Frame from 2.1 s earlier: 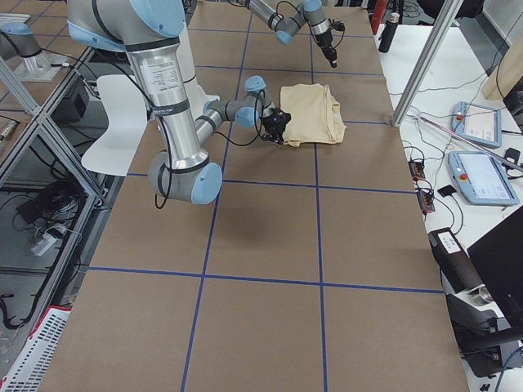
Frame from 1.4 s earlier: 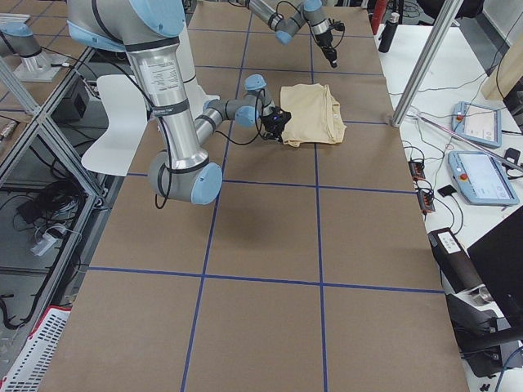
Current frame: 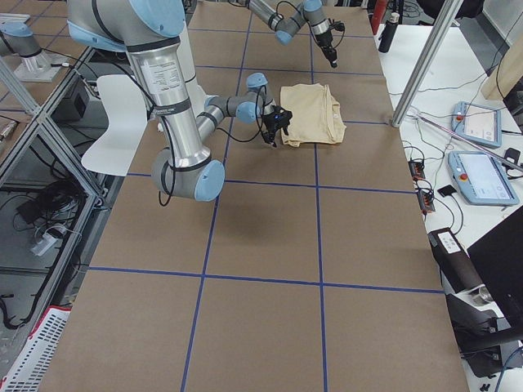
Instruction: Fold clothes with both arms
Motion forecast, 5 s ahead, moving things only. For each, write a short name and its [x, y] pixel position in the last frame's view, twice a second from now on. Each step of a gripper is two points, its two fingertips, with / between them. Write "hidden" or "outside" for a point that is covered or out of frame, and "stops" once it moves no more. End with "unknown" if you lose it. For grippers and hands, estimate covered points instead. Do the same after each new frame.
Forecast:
pale yellow shirt: [311, 114] [311, 114] [311, 114] [311, 114] [300, 118] [288, 122] [265, 128] [250, 131] stops
robot's left gripper: [333, 68]/[335, 69] [333, 68]/[335, 69] [333, 68]/[335, 69] [333, 68]/[335, 69] [334, 68]/[335, 69] [332, 68]/[333, 68] [326, 68]/[327, 68] [305, 69]/[308, 69] [282, 82]/[285, 83] [265, 92]/[268, 94] [260, 92]/[263, 95]
robot's right gripper: [287, 137]/[276, 147] [287, 136]/[277, 146] [286, 140]/[279, 147] [282, 144]/[282, 144] [278, 139]/[278, 139] [242, 130]/[242, 130] [203, 132]/[203, 132] [205, 122]/[198, 131] [254, 114]/[241, 127] [291, 120]/[279, 133] [299, 123]/[286, 136]

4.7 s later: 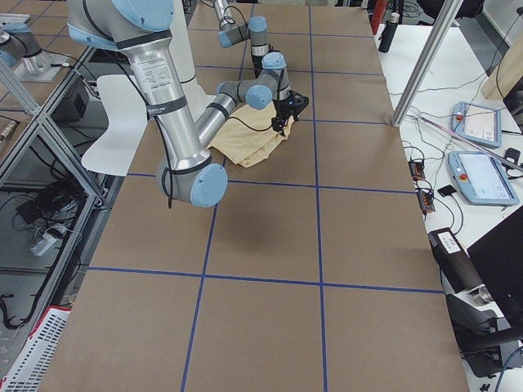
pale yellow shirt: [250, 131] [250, 131] [250, 131] [250, 131] [250, 131] [250, 131] [260, 127] [273, 120] [282, 115] stops
robot's left gripper: [262, 92]/[265, 95] [258, 94]/[261, 96] [255, 97]/[258, 99] [255, 97]/[258, 100] [256, 99]/[258, 101] [256, 100]/[258, 102] [260, 99]/[260, 99] [286, 88]/[286, 88] [320, 89]/[321, 90] [328, 83]/[331, 85] [325, 69]/[327, 71]
robot's right gripper: [296, 122]/[284, 135] [299, 123]/[287, 137] [299, 125]/[287, 139] [299, 128]/[287, 141] [300, 131]/[287, 144] [300, 132]/[287, 145] [300, 135]/[287, 148] [299, 139]/[286, 152] [295, 138]/[283, 151] [278, 116]/[267, 130] [255, 107]/[250, 120]

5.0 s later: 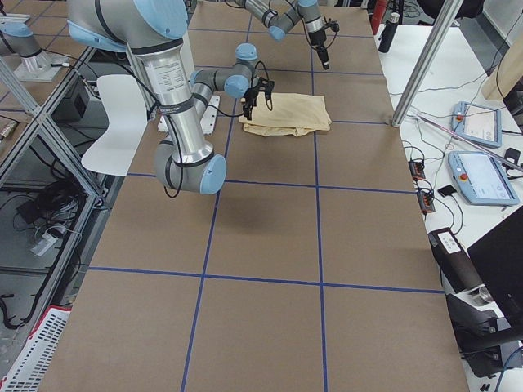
robot's right gripper: [256, 106]/[250, 120] [246, 112]/[249, 120] [243, 115]/[247, 121] [241, 116]/[245, 121] [243, 118]/[244, 120] [245, 119]/[245, 119] [239, 127]/[239, 127] [238, 127]/[238, 127] [245, 122]/[243, 128] [253, 119]/[241, 129] [254, 122]/[241, 131]

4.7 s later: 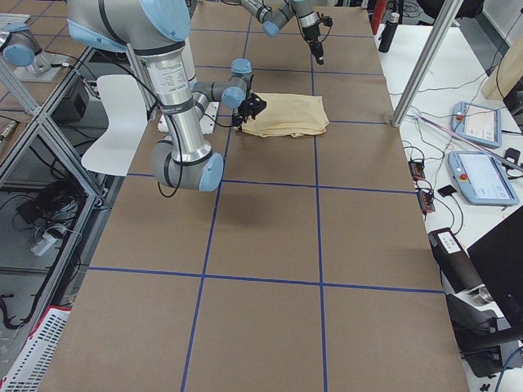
robot's left gripper: [319, 64]/[321, 66] [319, 65]/[321, 66] [319, 65]/[321, 66] [319, 65]/[321, 66] [313, 68]/[316, 69] [285, 68]/[290, 68] [255, 78]/[263, 77] [243, 89]/[251, 90] [239, 93]/[245, 94] [238, 96]/[243, 96] [240, 94]/[240, 94]
robot's right gripper: [253, 120]/[241, 130] [254, 122]/[241, 131] [250, 126]/[243, 131] [246, 129]/[245, 129] [246, 125]/[245, 126] stops

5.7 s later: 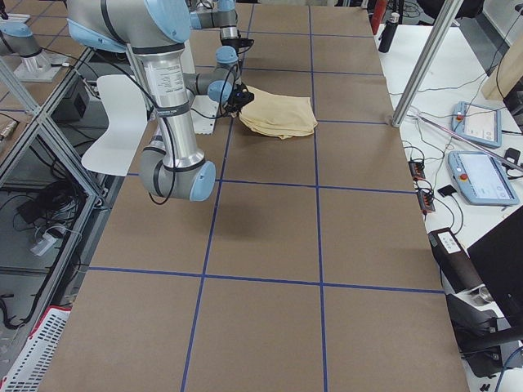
pale yellow shirt: [277, 113] [283, 114] [288, 115] [292, 115] [296, 113] stops
robot's left gripper: [235, 80]/[235, 80] [261, 72]/[261, 72] [296, 78]/[296, 78] [317, 86]/[317, 86] [327, 79]/[334, 78] [326, 64]/[332, 65] [322, 36]/[320, 42] outside/[319, 5] outside outside outside
robot's right gripper: [240, 111]/[239, 112] [267, 106]/[265, 107] [294, 113]/[293, 113] [309, 123]/[307, 124] [343, 112]/[328, 122] [346, 126]/[332, 139] [346, 165]/[338, 184] [344, 215]/[344, 239] [329, 240]/[333, 268] [316, 246]/[319, 274] [295, 244]/[296, 272]

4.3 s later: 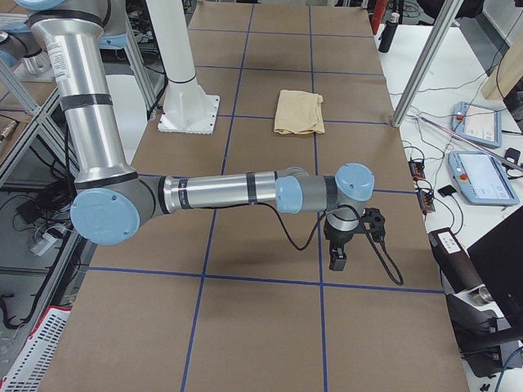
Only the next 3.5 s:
robot's right gripper: [322, 245]/[325, 273] [306, 246]/[308, 274] [288, 240]/[289, 268] [287, 240]/[289, 268] [287, 243]/[289, 271] stops

